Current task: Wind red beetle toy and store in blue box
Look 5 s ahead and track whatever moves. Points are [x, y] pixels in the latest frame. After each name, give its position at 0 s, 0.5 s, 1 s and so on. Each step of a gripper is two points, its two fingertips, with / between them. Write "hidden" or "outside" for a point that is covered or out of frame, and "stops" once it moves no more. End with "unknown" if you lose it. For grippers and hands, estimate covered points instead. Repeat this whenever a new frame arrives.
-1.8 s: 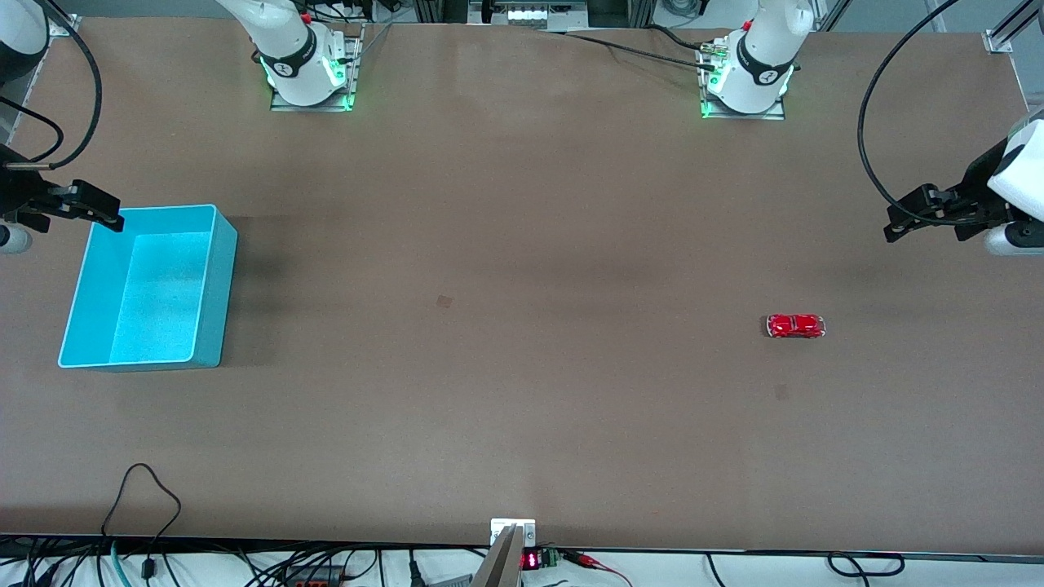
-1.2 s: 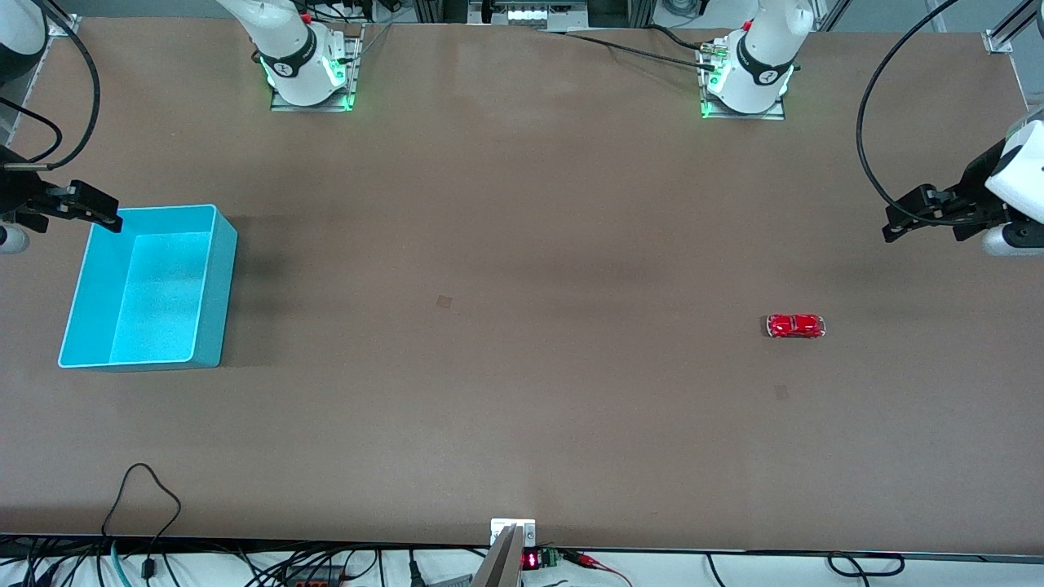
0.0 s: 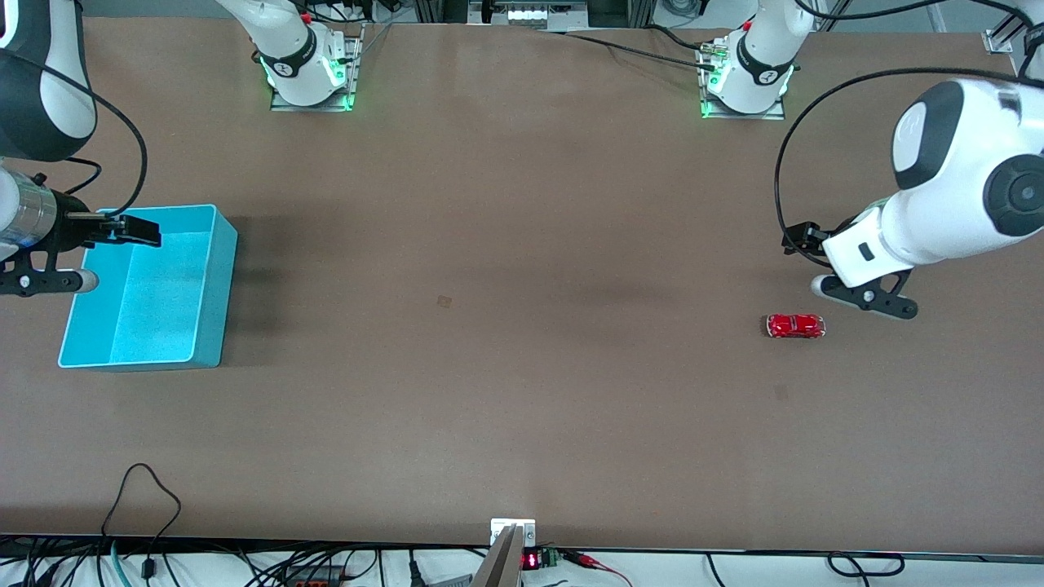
robot's left gripper: [789, 249]/[842, 264] [797, 267]/[829, 306] [804, 278]/[817, 322] [803, 294]/[812, 336] [796, 297]/[804, 337] [796, 300]/[804, 337] [796, 302]/[804, 338] [796, 308]/[802, 335] [797, 313]/[800, 332] [797, 313]/[800, 332] [809, 312]/[813, 331]

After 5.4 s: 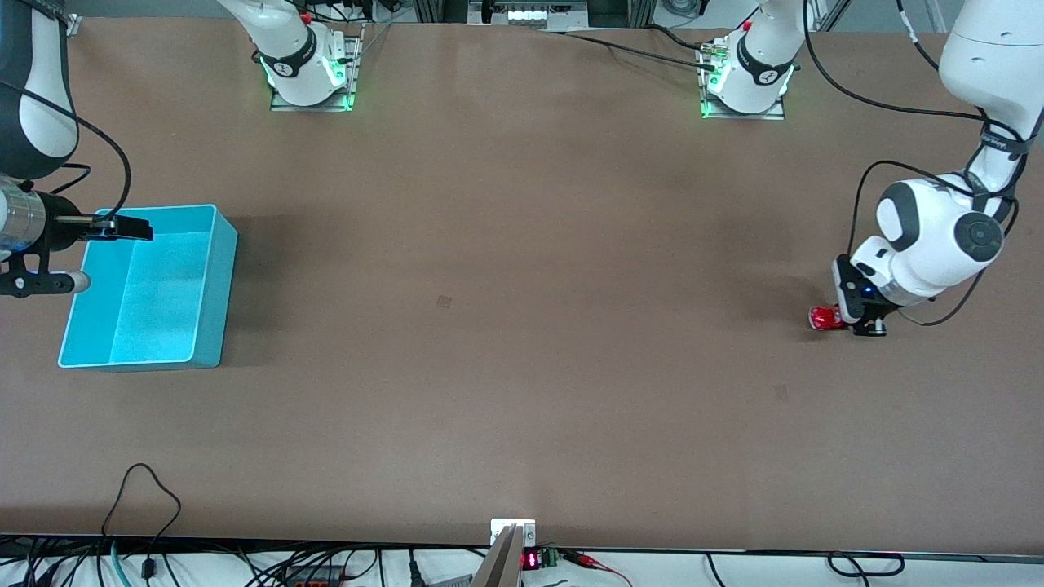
red beetle toy car: [837, 318] [875, 312] [838, 314] [679, 329] [458, 347] [254, 364] stops
robot's left gripper: [841, 309]/[845, 327] [878, 304]/[884, 323] [890, 301]/[897, 344] [848, 303]/[845, 347] [816, 303]/[824, 349] [796, 322]/[839, 354] [808, 342]/[859, 351] [868, 314]/[926, 314] [882, 276]/[943, 273] [885, 254]/[945, 251] [884, 245]/[945, 243]
robot's right gripper: [91, 235]/[148, 234] [93, 234]/[149, 233] [93, 234]/[150, 233] [93, 234]/[150, 233] [92, 233]/[148, 232] [86, 232]/[142, 230] [111, 243]/[161, 241] [127, 280]/[175, 269] [161, 338]/[197, 301] [210, 377]/[228, 332] [239, 387]/[253, 344]

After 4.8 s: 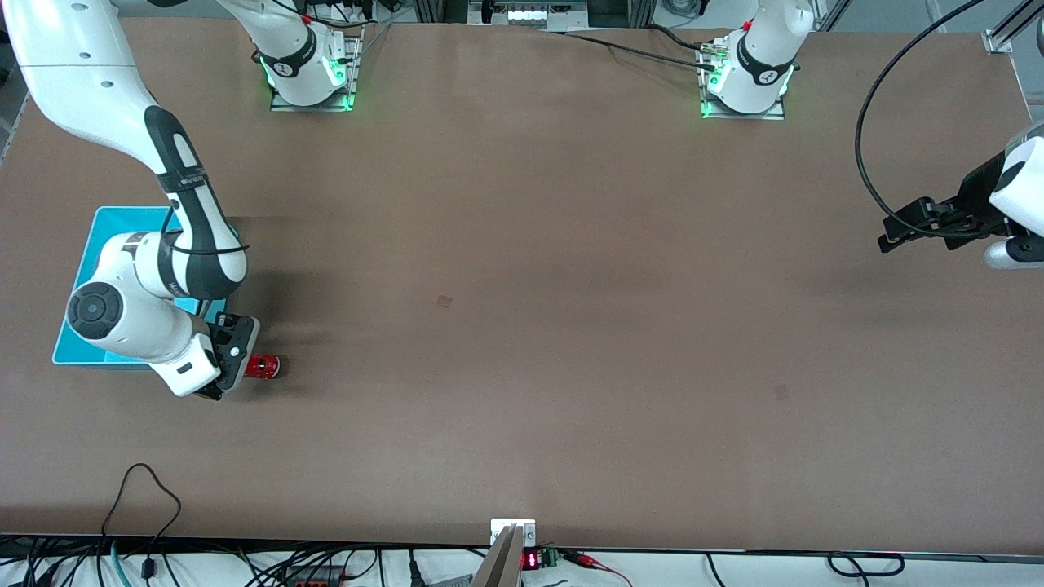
red beetle toy car: [250, 365] [251, 368] [252, 371] [247, 367] [178, 321] [121, 252] [143, 254] [168, 258] stops
robot's left gripper: [883, 246]/[943, 244] [887, 245]/[948, 243] [887, 236]/[950, 234] [888, 234]/[950, 232] [882, 231]/[945, 230] [876, 227]/[938, 227] stops
robot's right gripper: [234, 385]/[249, 341] [245, 388]/[259, 345] [256, 379]/[262, 356] [249, 378]/[261, 356] [172, 328]/[194, 310] [112, 260]/[137, 258] [148, 268]/[170, 270] [160, 266]/[183, 268] [126, 272]/[170, 276] [58, 262]/[114, 263] [1, 207]/[69, 204]

